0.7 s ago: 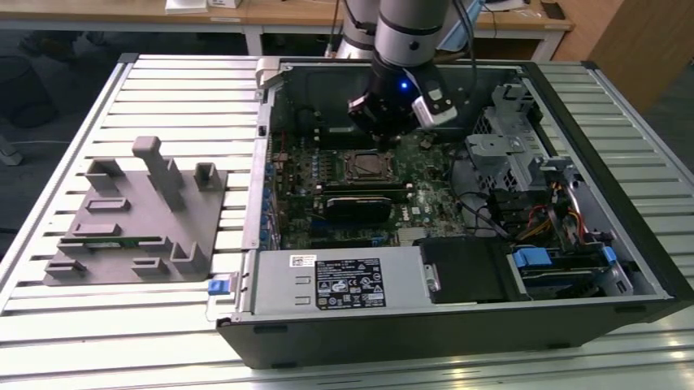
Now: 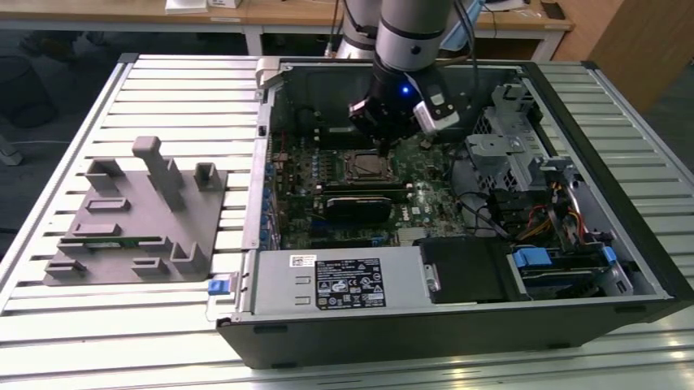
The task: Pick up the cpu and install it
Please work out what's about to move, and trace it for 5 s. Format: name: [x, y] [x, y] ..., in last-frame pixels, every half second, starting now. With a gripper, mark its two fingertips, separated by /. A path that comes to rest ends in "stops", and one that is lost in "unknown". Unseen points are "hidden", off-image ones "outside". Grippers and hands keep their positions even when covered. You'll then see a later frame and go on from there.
gripper: [382, 158]/[381, 158] [382, 160]/[382, 160] [383, 163]/[382, 163] [382, 170]/[382, 170] [382, 172]/[381, 172] [371, 174]/[371, 174] [364, 176]/[364, 176] [360, 179]/[360, 179] [359, 182]/[359, 182] stops

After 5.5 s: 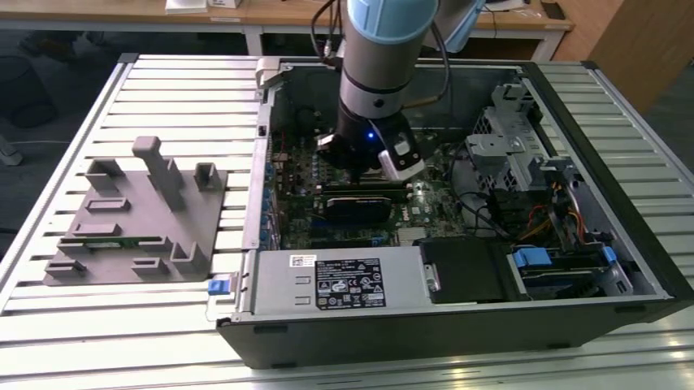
gripper: [355, 183]/[354, 183] [352, 184]/[351, 184] [350, 185]/[350, 185] [350, 186]/[349, 186] [348, 184]/[348, 184] [348, 184]/[347, 184] [346, 184]/[345, 184] [345, 183]/[345, 183] [345, 179]/[345, 179] [345, 172]/[345, 172] [346, 169]/[345, 169]

